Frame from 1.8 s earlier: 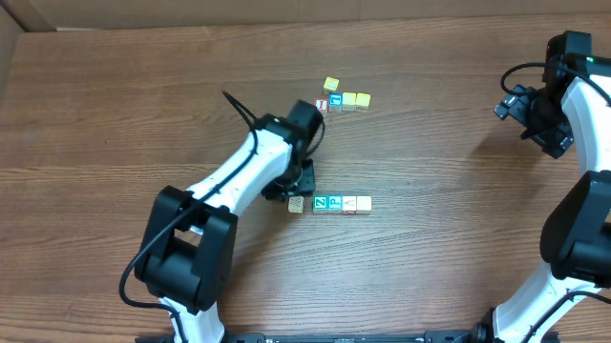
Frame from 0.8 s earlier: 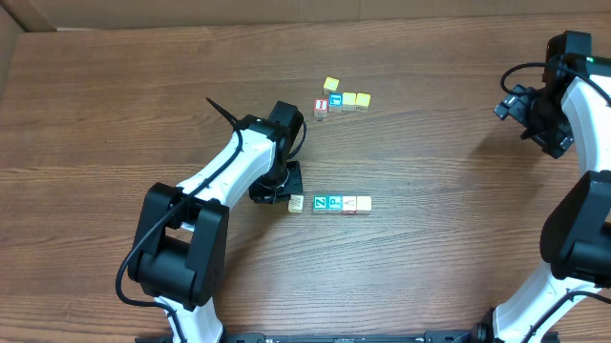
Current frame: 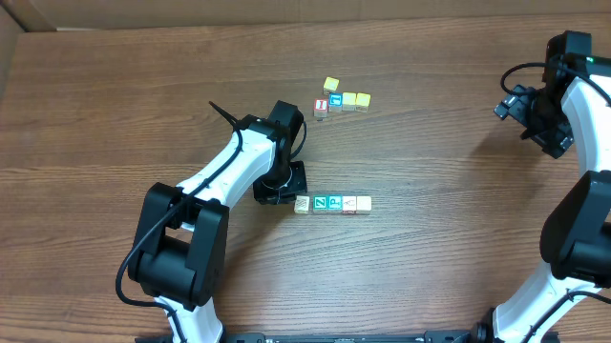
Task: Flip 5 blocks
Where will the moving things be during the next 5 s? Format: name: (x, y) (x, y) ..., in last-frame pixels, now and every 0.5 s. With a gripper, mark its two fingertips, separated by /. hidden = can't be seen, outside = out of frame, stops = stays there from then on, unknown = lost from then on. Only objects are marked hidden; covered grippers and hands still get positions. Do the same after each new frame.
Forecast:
robot's left gripper: (291, 202)/(291, 202) (290, 204)/(291, 203) (287, 209)/(289, 209) (294, 209)/(294, 209) (291, 202)/(291, 202) (292, 200)/(292, 200) (293, 197)/(294, 197) (295, 196)/(295, 196) (287, 193)/(287, 193) (267, 169)/(267, 169) (260, 168)/(260, 168)
robot's right gripper: (505, 120)/(544, 148) (505, 120)/(544, 148) (505, 120)/(544, 148) (505, 120)/(544, 148) (505, 120)/(544, 149) (505, 120)/(544, 148) (505, 120)/(544, 148) (505, 120)/(544, 148) (505, 120)/(544, 148) (505, 120)/(544, 148) (494, 109)/(530, 139)

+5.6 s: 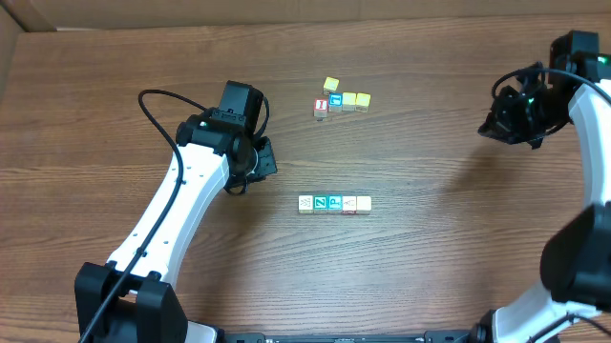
robot's left gripper: (259, 172)/(259, 172) (258, 173)/(259, 173) (261, 181)/(261, 181) (269, 182)/(269, 182) (276, 184)/(276, 184) (276, 189)/(276, 189) (280, 195)/(280, 195) (286, 199)/(286, 199) stops
robot's right gripper: (479, 132)/(479, 132) (402, 167)/(402, 167) (389, 186)/(389, 186) (393, 198)/(393, 198) (386, 197)/(386, 197) (384, 201)/(384, 201) (380, 199)/(380, 199) (371, 202)/(371, 202) stops

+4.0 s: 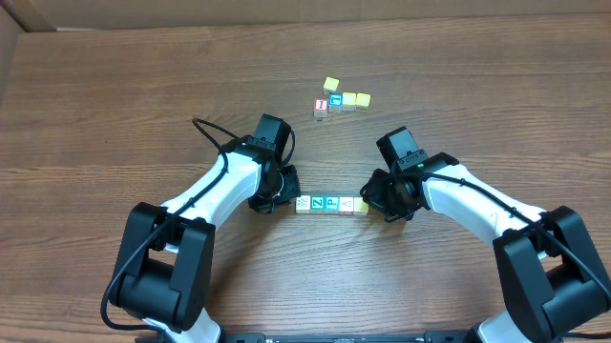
blue P block: (331, 205) (330, 205) (328, 205) (327, 205) (327, 205) (327, 205) (327, 205) (327, 205) (327, 206) (323, 210) (319, 214)
white block with red sides: (346, 205) (344, 205) (343, 206) (341, 206) (341, 206) (341, 206) (341, 206) (342, 206) (341, 207) (336, 214) (331, 221)
pale yellow block: (360, 206) (358, 206) (357, 206) (356, 206) (355, 206) (355, 206) (356, 206) (356, 206) (355, 208) (349, 218) (344, 228)
robot's right gripper: (373, 204)/(373, 204) (371, 204)/(371, 204) (369, 202)/(369, 202) (366, 204)/(366, 204) (366, 204)/(366, 204) (366, 204)/(366, 204) (366, 204)/(366, 204) (367, 204)/(367, 204) (367, 204)/(367, 204) (362, 211)/(362, 211) (355, 230)/(355, 230)

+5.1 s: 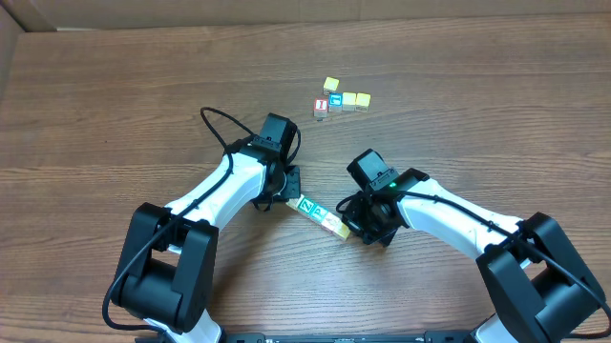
blue P block: (318, 214) (309, 221) (300, 227) (300, 227) (300, 227) hidden hidden hidden hidden hidden hidden
white block with red sides: (330, 222) (315, 232) (300, 242) (300, 242) (300, 242) hidden hidden hidden hidden hidden hidden
pale yellow block: (343, 231) (326, 247) (309, 263) (309, 263) (309, 263) hidden hidden hidden hidden hidden hidden
robot's left gripper: (285, 195)/(285, 195) (289, 187)/(289, 187) (294, 189)/(294, 189) (281, 162)/(281, 162) (227, 150)/(241, 143) (220, 153)/(248, 141) (219, 154)/(249, 141) stops
robot's right gripper: (353, 233)/(353, 233) (340, 247)/(340, 247) (325, 256)/(327, 259) (333, 246)/(333, 246) (316, 250)/(340, 250) (305, 267)/(330, 259) (307, 271)/(326, 263) (305, 270)/(321, 263) (304, 270)/(321, 263) stops

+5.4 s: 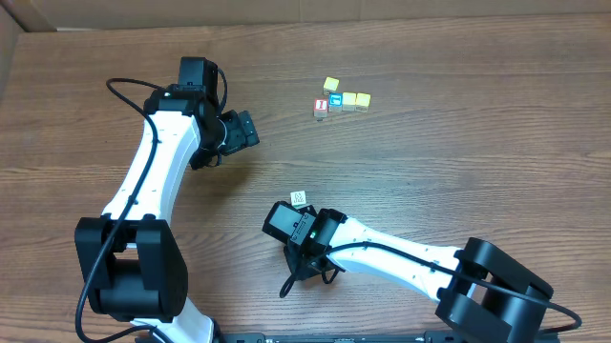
robot's right gripper: (302, 268)/(316, 262) (306, 259)/(317, 256) (301, 261)/(315, 258) (296, 261)/(315, 258) (295, 259)/(312, 258) (295, 257)/(311, 257) (306, 249)/(310, 248) (318, 283)/(318, 283) (318, 277)/(318, 277) (319, 268)/(319, 268) (325, 273)/(325, 273)

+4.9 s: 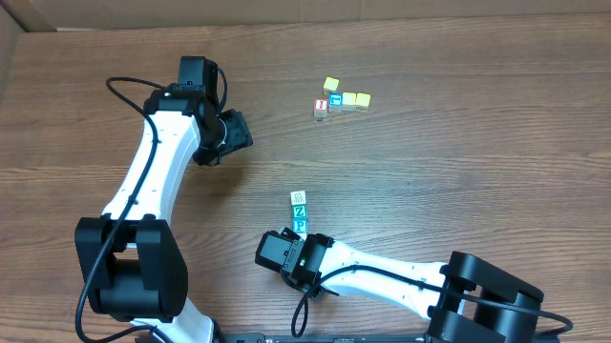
robot's left gripper: (220, 153)/(247, 141) (226, 150)/(241, 144) (232, 148)/(234, 147) (230, 148)/(236, 146) (230, 149)/(237, 146) (229, 149)/(237, 146) (229, 149)/(237, 146) (229, 149)/(237, 146) (250, 139)/(255, 137) (258, 136)/(263, 135) (280, 143)/(281, 143)
robot's right gripper: (319, 268)/(319, 268) (264, 264)/(264, 264) (269, 263)/(269, 263) (281, 257)/(281, 257) (286, 256)/(287, 256) (288, 253)/(288, 253) (289, 251)/(289, 251) (266, 247)/(266, 247) (293, 260)/(293, 260) (306, 268)/(306, 268) (311, 268)/(311, 268)

